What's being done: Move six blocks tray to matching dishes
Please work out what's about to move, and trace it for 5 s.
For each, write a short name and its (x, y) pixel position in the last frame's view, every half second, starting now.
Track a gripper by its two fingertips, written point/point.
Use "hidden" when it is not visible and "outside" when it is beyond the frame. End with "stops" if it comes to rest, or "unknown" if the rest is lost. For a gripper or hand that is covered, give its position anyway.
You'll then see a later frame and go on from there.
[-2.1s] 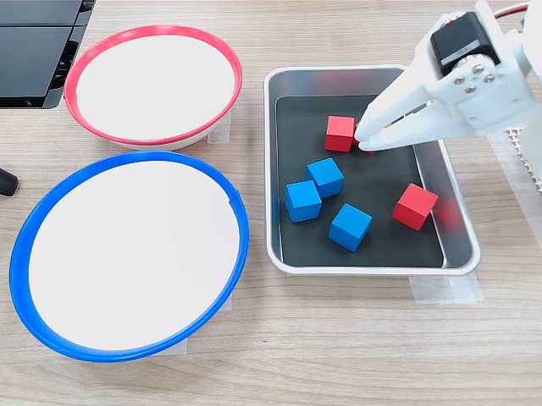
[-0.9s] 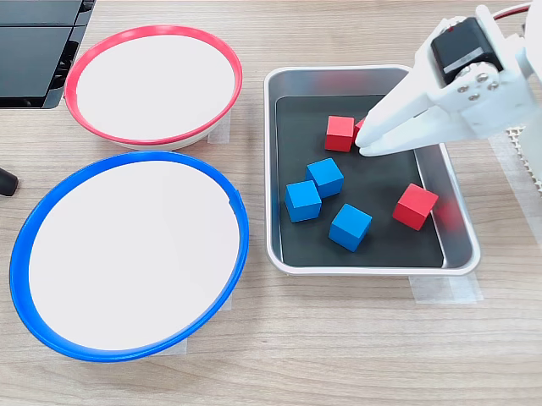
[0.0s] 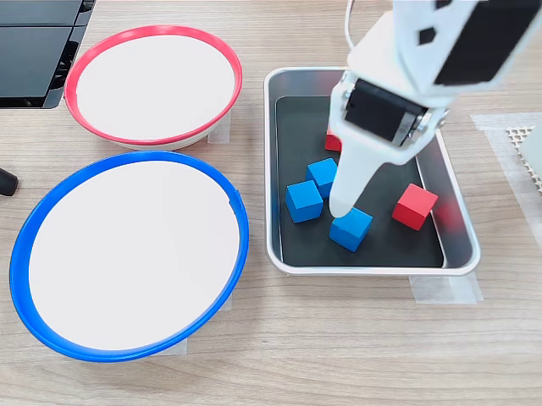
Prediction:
blue cube: (350, 228) (322, 200) (295, 172) (150, 274) (132, 278) (132, 278) (132, 278) (132, 278) (127, 278) (107, 279) (107, 279)
blue cube: (303, 201) (303, 201) (303, 201) (303, 201) (303, 201) (303, 201) (308, 200) (297, 195) (196, 196) (135, 228) (135, 228)
blue cube: (324, 178) (324, 178) (324, 178) (324, 178) (324, 178) (324, 178) (321, 175) (316, 168) (318, 167) (318, 168) (323, 168)
gripper: (362, 179)/(340, 211) (369, 211)/(357, 237) (359, 182)/(352, 197) (171, 238)/(137, 263) (367, 136)/(360, 146) (355, 200)/(312, 219) (329, 191)/(295, 205) (344, 195)/(330, 204) (199, 202)/(177, 207) (259, 181)/(247, 187) (342, 138)/(313, 158)

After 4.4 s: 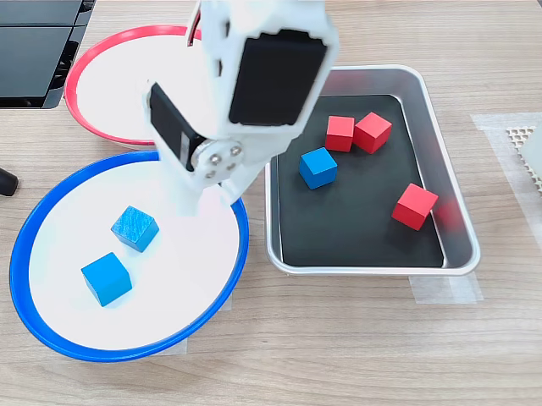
blue cube: (318, 167) (322, 168) (326, 168) (218, 184) (155, 251) (145, 267) stops
red cube: (340, 134) (340, 134) (340, 134) (340, 134) (340, 134) (340, 134) (339, 135) (338, 136) (206, 67) (129, 90) (152, 101)
gripper: (223, 208)/(200, 217) (351, 126)/(324, 147) (331, 165)/(308, 181) (277, 165)/(260, 173) (188, 220)/(141, 234) (348, 89)/(343, 96) (335, 102)/(331, 135) (332, 135)/(330, 146) (205, 68)/(190, 71) (190, 58)/(170, 59) (380, 98)/(359, 112)

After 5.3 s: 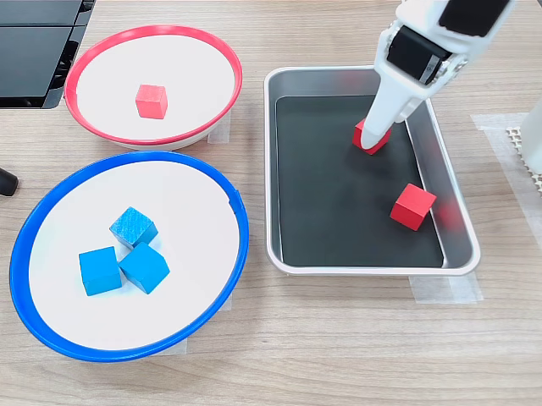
red cube: (152, 101) (152, 101) (153, 98) (155, 95) (155, 94) (154, 94) (154, 94) (154, 94) (154, 94) (168, 92) (168, 92)
red cube: (372, 133) (375, 132) (262, 128) (149, 124) (162, 116) (173, 111) (173, 111) (173, 111) (173, 111) (181, 112) (181, 112)
red cube: (413, 206) (413, 206) (413, 206) (413, 206) (413, 206) (414, 206) (388, 181) (249, 65) (159, 12) (140, 96) (140, 96)
gripper: (392, 123)/(367, 142) (376, 129)/(368, 138) (234, 72)/(218, 72) (167, 41)/(129, 31) (383, 130)/(378, 136) (423, 170)/(394, 203) (414, 188)/(400, 211) (279, 94)/(268, 97) (164, 19)/(147, 12) (194, 10)/(193, 10) (347, 131)/(347, 131)

